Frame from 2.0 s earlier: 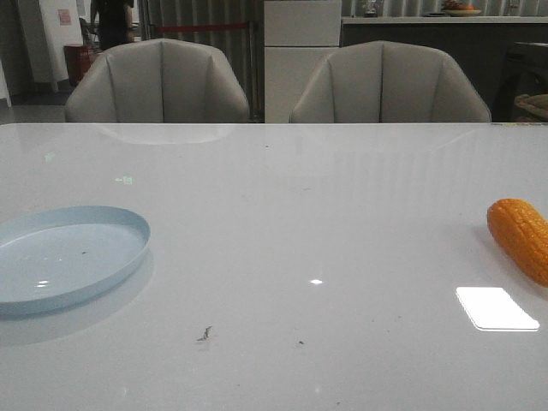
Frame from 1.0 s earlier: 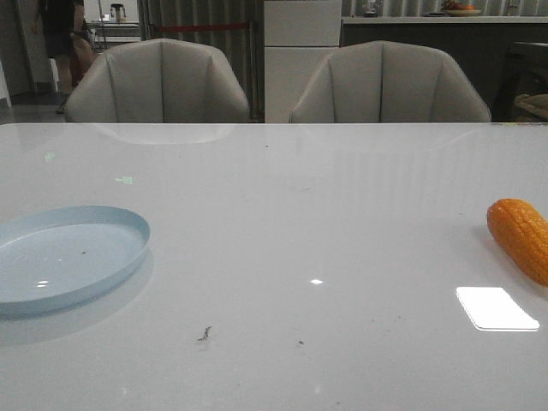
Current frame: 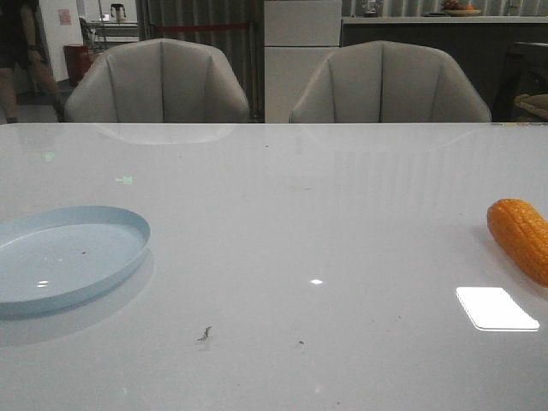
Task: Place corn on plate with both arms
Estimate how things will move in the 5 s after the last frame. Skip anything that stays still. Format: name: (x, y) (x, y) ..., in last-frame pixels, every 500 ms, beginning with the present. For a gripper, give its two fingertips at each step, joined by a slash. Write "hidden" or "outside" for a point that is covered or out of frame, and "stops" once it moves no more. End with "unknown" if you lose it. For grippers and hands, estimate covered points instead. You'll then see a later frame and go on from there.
light blue plate: (53, 259) (53, 259) (53, 259) (53, 259) (53, 259) (59, 259) (67, 250) (115, 208) (227, 189) (269, 244) (273, 260)
robot's left gripper: outside outside outside outside outside/(2, 253) outside outside (6, 190)/(18, 188) (157, 160)/(167, 157) (192, 252)/(202, 249) (197, 203)/(227, 195)

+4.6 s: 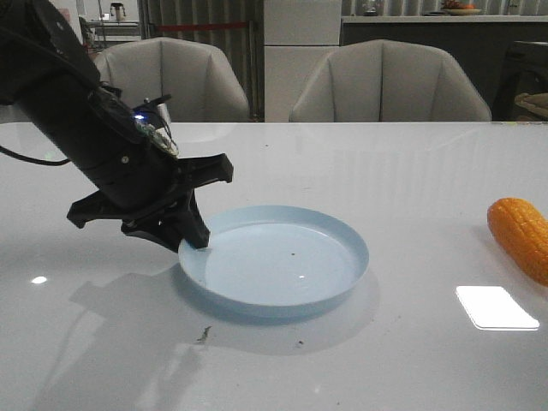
orange corn cob: (529, 242) (529, 242) (529, 242) (529, 242) (529, 242) (533, 242) (534, 237) (411, 114) (284, 184) (278, 249) (276, 251)
robot's left gripper: (191, 251)/(203, 248) (181, 173)/(211, 168) outside outside outside outside outside outside outside stops
robot's right gripper: outside outside outside outside outside (512, 209)/outside (511, 245)/outside (367, 114)/(405, 114) (238, 189)/(278, 182) (236, 259)/(280, 246) (244, 157)/(288, 147)

